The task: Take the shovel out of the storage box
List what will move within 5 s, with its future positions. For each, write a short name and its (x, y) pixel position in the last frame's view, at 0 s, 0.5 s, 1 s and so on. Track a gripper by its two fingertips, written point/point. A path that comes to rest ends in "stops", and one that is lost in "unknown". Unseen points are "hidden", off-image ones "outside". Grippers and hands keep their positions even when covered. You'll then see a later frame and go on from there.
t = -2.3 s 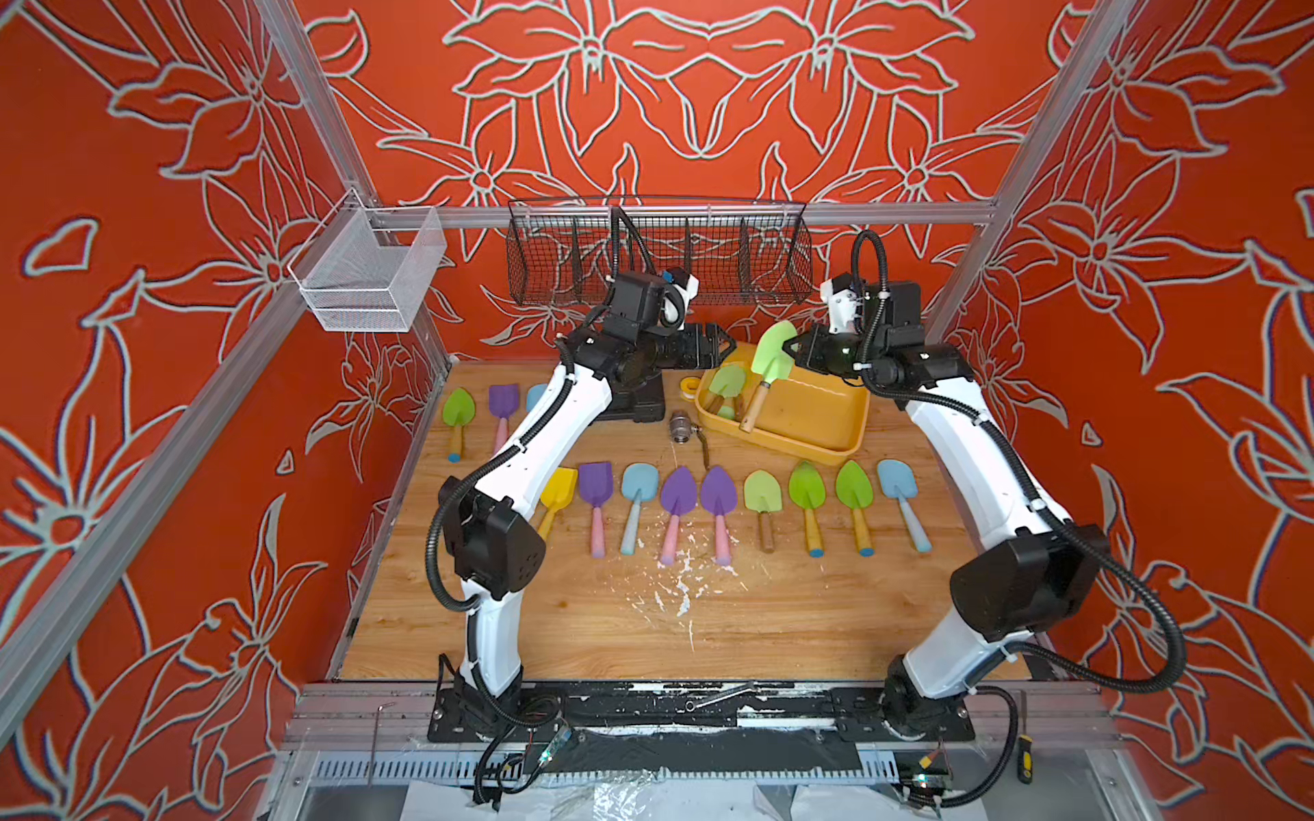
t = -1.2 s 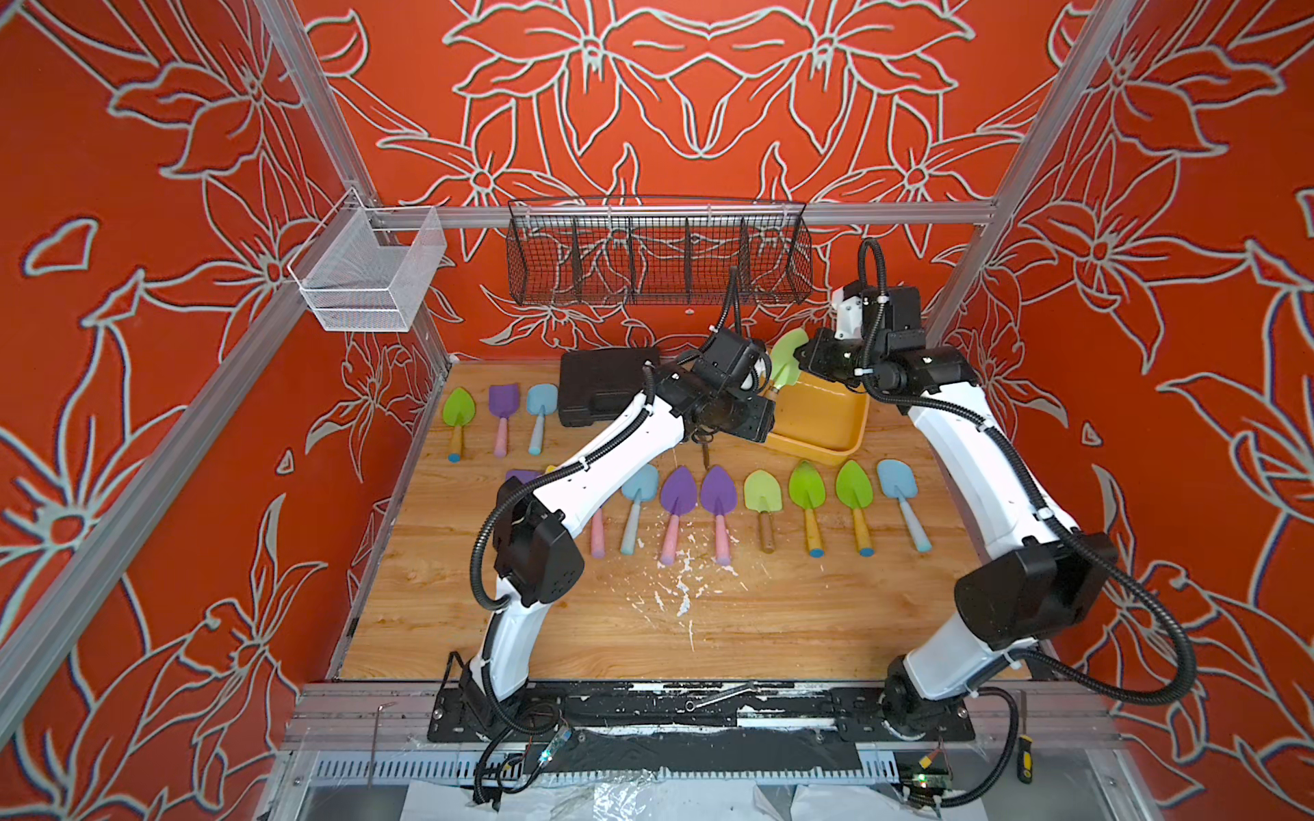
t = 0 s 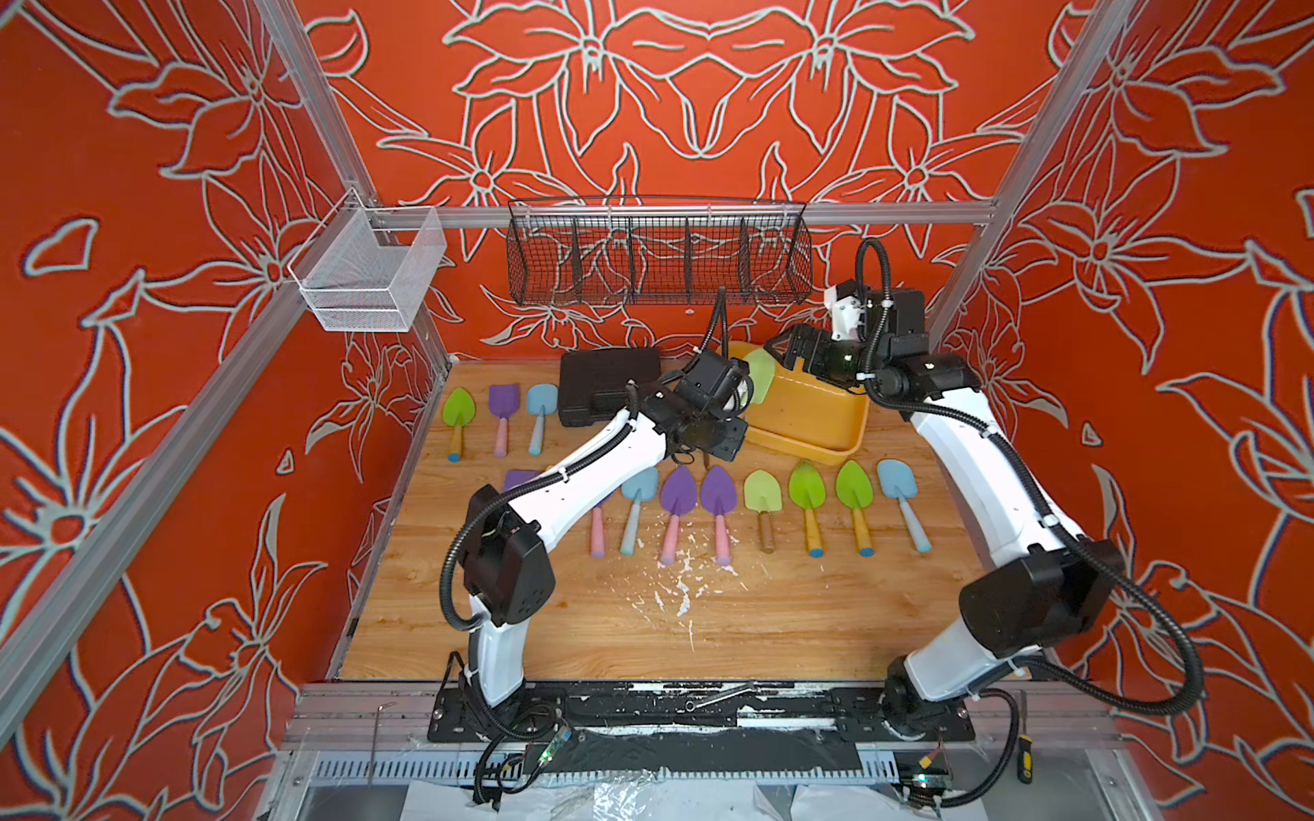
light green shovel with wooden handle: (749, 396) (625, 413) (539, 435) (511, 464) (483, 493) (474, 507) (479, 514) (480, 515) (480, 515) (480, 515) hidden
left gripper: (745, 417)/(737, 417) (625, 432)/(616, 432) (542, 452)/(533, 452) (515, 480)/(506, 480) (489, 508)/(479, 508) (479, 524)/(469, 524) (482, 532)/(470, 532) (487, 526)/(469, 526) (493, 506)/(470, 507) (500, 486)/(472, 488) (596, 445)/(570, 445)
right gripper: (770, 341)/(780, 363) (781, 356)/(796, 380) (788, 368)/(805, 392) (787, 374)/(805, 398) (787, 379)/(805, 404) (782, 381)/(802, 405) (776, 380)/(794, 401) (775, 382)/(793, 403) (778, 384)/(796, 403) (782, 386)/(798, 404) (761, 389)/(781, 407)

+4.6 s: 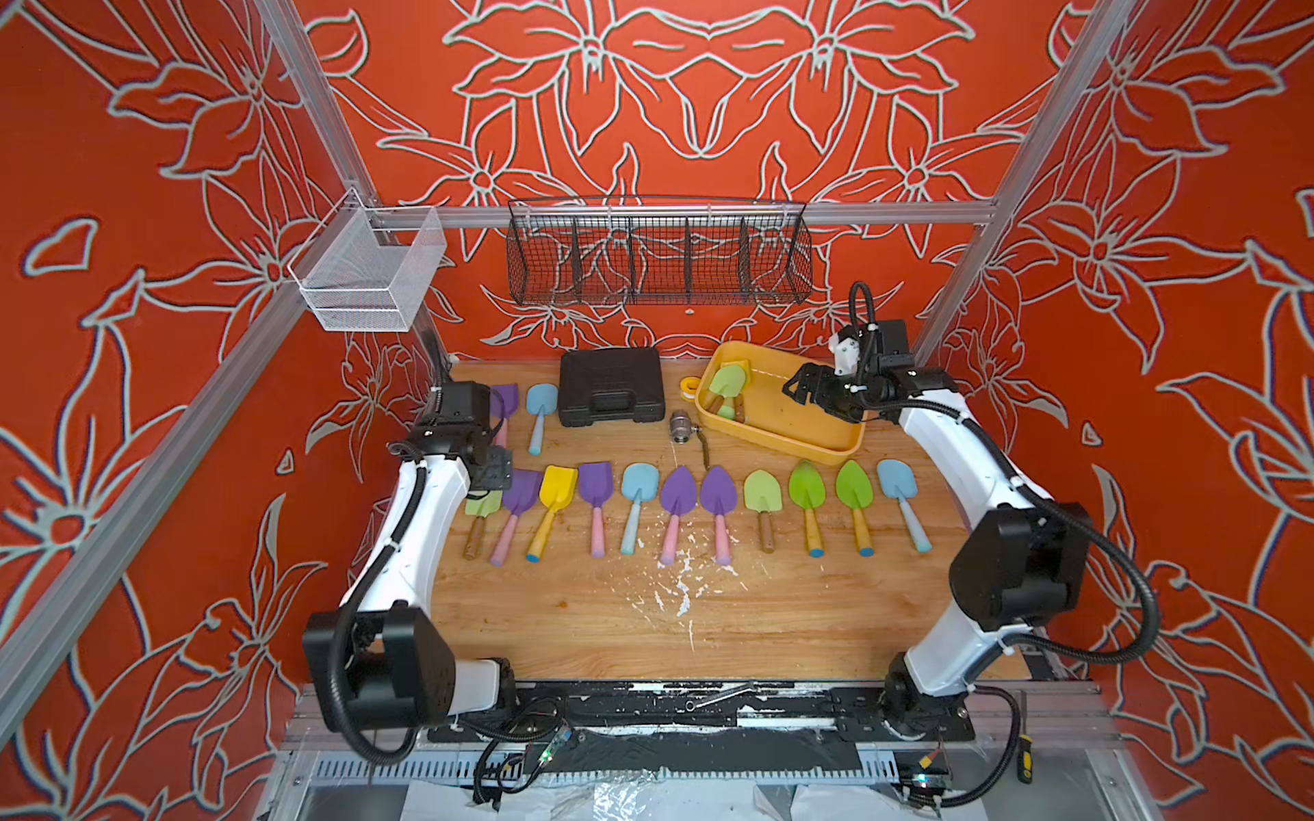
yellow square shovel with wooden handle: hidden hidden hidden hidden hidden (795, 383) (806, 380) (785, 383) (777, 389) (770, 395) (756, 406)
light green shovel with wooden handle: (723, 388) (723, 388) (721, 388) (719, 389) (731, 392) (746, 402) stops
left gripper: (501, 482)/(472, 484) (620, 441)/(595, 440) (691, 428)/(669, 426) (695, 429)/(672, 426) (715, 419)/(700, 425) (761, 389)/(756, 412) (784, 369)/(779, 393) (774, 365)/(767, 386) (765, 367)/(761, 382) (756, 374)/(755, 382) (744, 380)/(744, 388)
right gripper: (782, 386)/(799, 404) (757, 388)/(776, 405) (737, 391)/(754, 407) (731, 405)/(742, 416) (753, 407)/(759, 413) (793, 406)/(799, 412) (801, 409)/(806, 416) (779, 420)/(783, 427) (770, 427)/(776, 435) (767, 410)/(777, 423) (763, 378)/(776, 392)

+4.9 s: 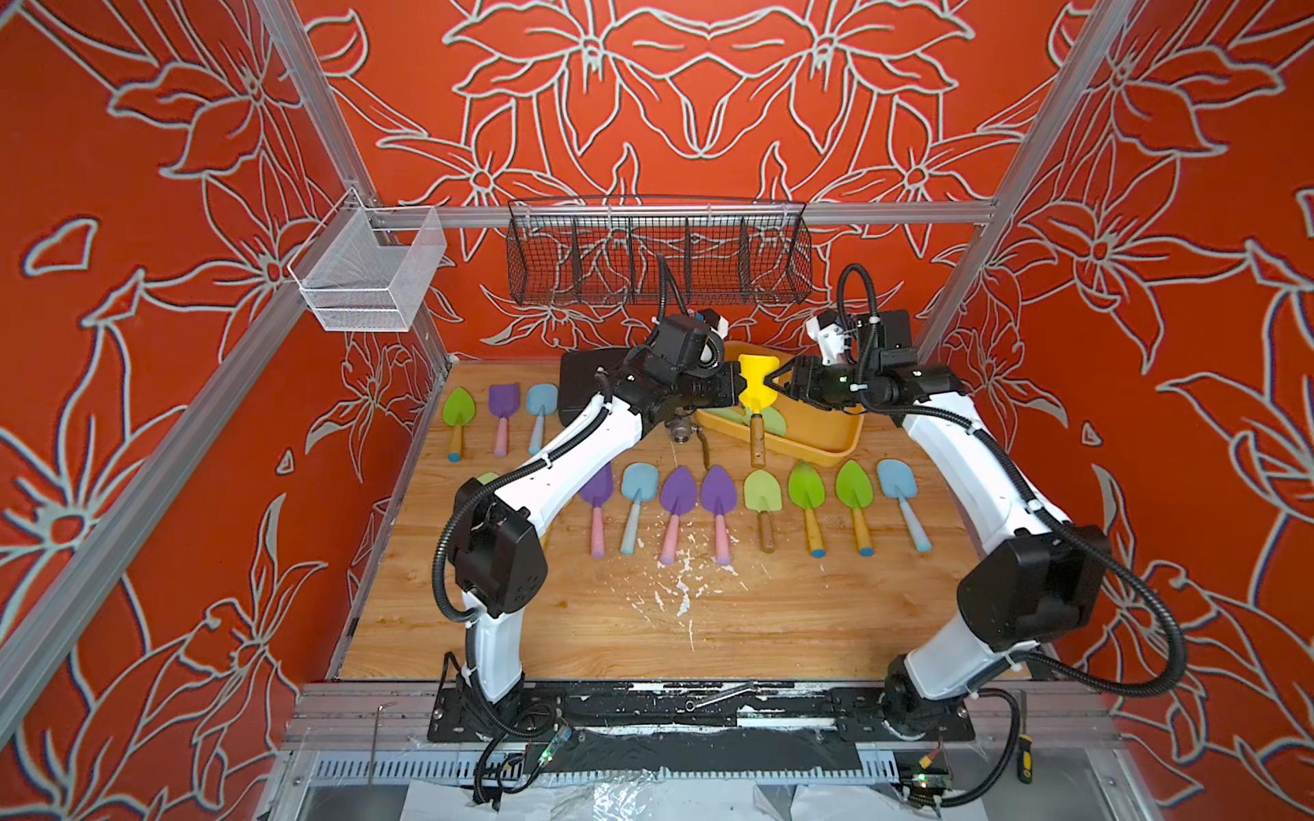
yellow square shovel with wooden handle: (758, 406) (751, 406) (776, 406) (772, 414) (760, 422) (743, 431) (604, 445) (503, 454) hidden hidden hidden
left gripper: (745, 380)/(745, 388) (741, 382)/(741, 390) (753, 388)/(751, 413) (774, 420)/(757, 430) (768, 436)/(749, 439) (744, 440)/(732, 441) (604, 461)/(594, 461) (490, 490)/(480, 490) (458, 525)/(448, 525) (447, 538)/(437, 538) (445, 541)/(430, 541)
right gripper: (764, 378)/(778, 394) (762, 380)/(766, 386) (797, 382)/(799, 388) (797, 385)/(800, 391) (789, 383)/(798, 393) (777, 379)/(793, 396) (781, 379)/(800, 400) (783, 381)/(801, 402) (774, 384)/(792, 400) (758, 375)/(778, 390) (758, 373)/(778, 387)

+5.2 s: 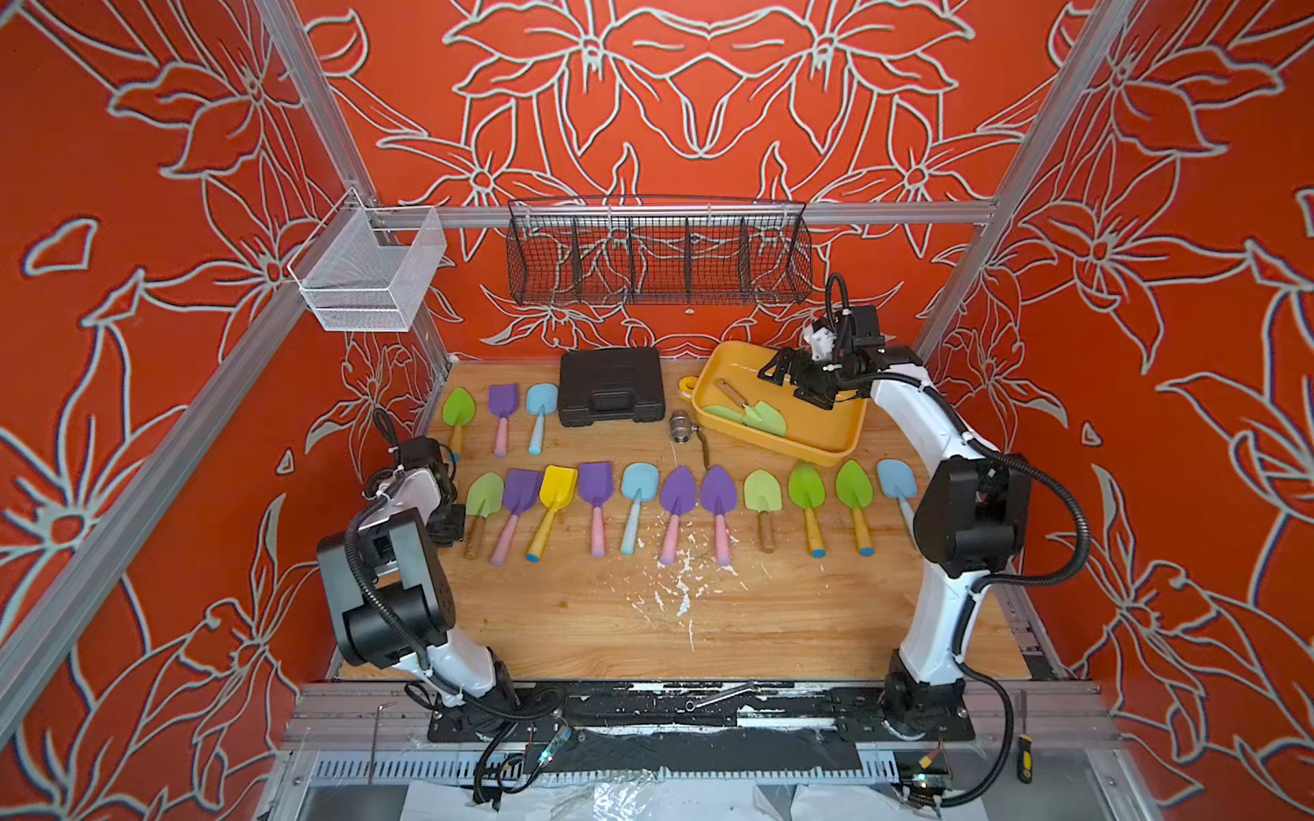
light green shovel with wooden handle: (751, 406) (751, 406) (751, 406) (751, 406) (751, 406) (751, 406) (753, 403) (763, 395) (772, 390) (762, 431) (753, 442)
left gripper: (443, 542)/(427, 542) (451, 519)/(429, 519) (459, 496)/(431, 496) (531, 480)/(504, 480) (620, 463)/(594, 463) (665, 451)/(641, 451) (676, 442)/(652, 442) (704, 425)/(684, 422) (744, 411)/(733, 398) (740, 427)/(735, 411) (741, 444)/(741, 431)
right gripper: (758, 372)/(778, 386) (753, 377)/(773, 390) (748, 383)/(769, 394) (758, 396)/(777, 407) (772, 412)/(789, 423) (776, 419)/(789, 429) (774, 416)/(781, 423) (783, 404)/(787, 409) (799, 395)/(803, 401) (797, 435)/(801, 441) (788, 443)/(793, 449)

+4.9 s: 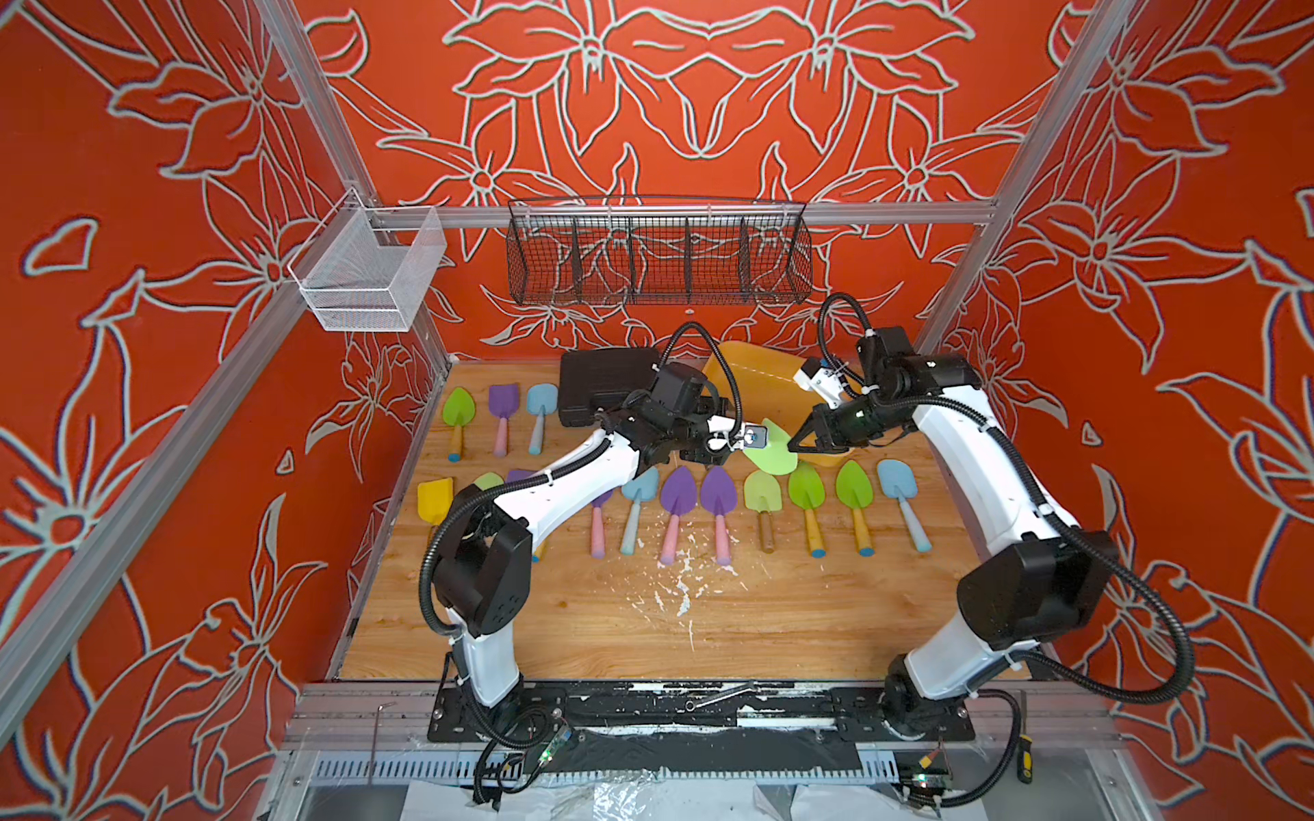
light green shovel with wooden handle: (753, 441) (750, 448) (747, 456) (718, 479) (635, 503) (589, 560) (576, 589) stops
left gripper: (741, 443)/(741, 429) (741, 451)/(741, 440) (741, 460)/(741, 452) (719, 488)/(714, 482) (636, 524)/(626, 522) (589, 584)/(579, 582) (577, 612)/(567, 610) (574, 620)/(562, 618) (577, 621)/(558, 619) (581, 581)/(556, 579) (576, 519)/(549, 517)
right gripper: (788, 443)/(792, 449) (783, 440)/(794, 449) (778, 437)/(797, 447) (791, 381)/(816, 403) (797, 377)/(822, 402) (792, 388)/(817, 410) (791, 390)/(817, 413) (791, 390)/(817, 413) (791, 392)/(817, 414) (793, 395)/(819, 418) (804, 415)/(828, 436)

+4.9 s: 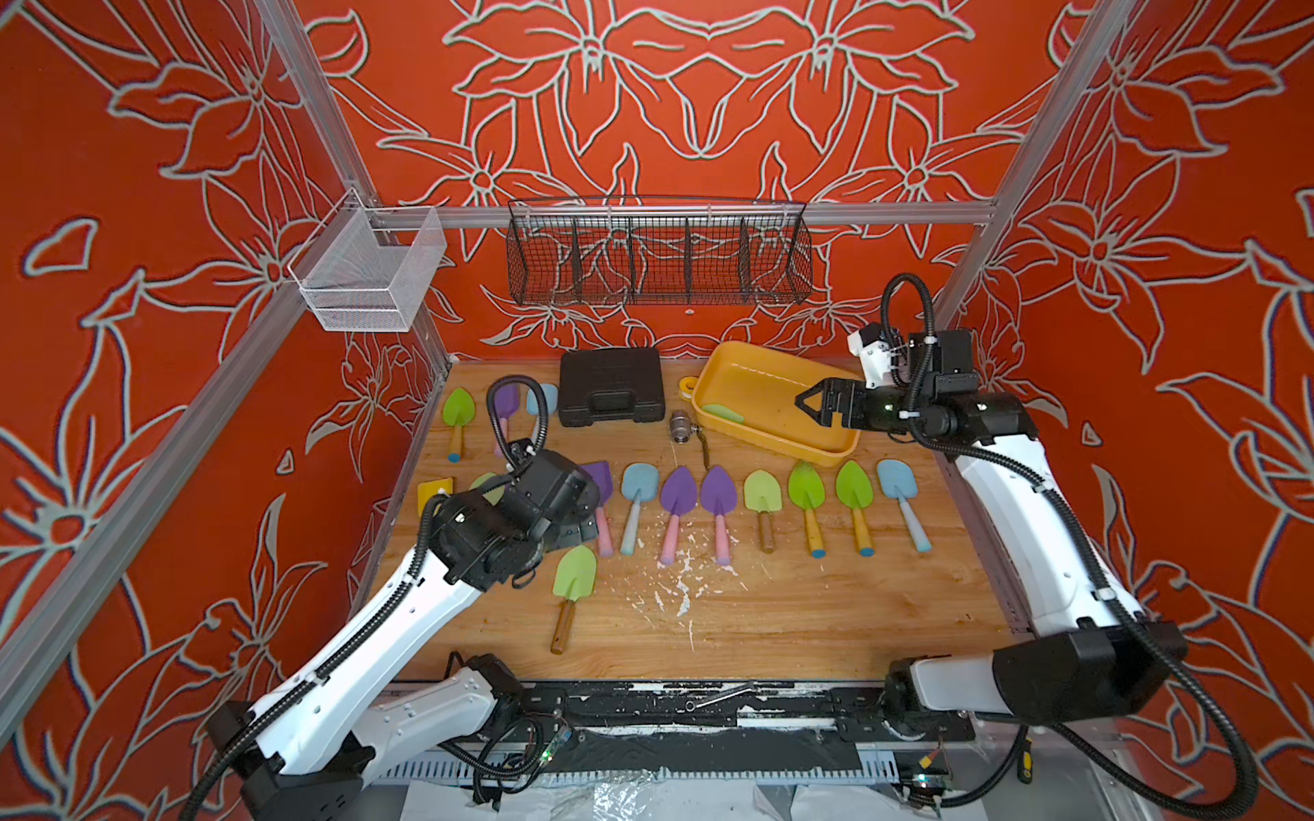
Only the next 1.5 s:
left gripper: (583, 527)/(556, 525) (546, 484)/(522, 482) (550, 511)/(526, 509) (562, 504)/(538, 504)
right gripper: (797, 398)/(821, 423) (831, 482)/(854, 491) (829, 499)/(852, 505) (826, 494)/(850, 500)

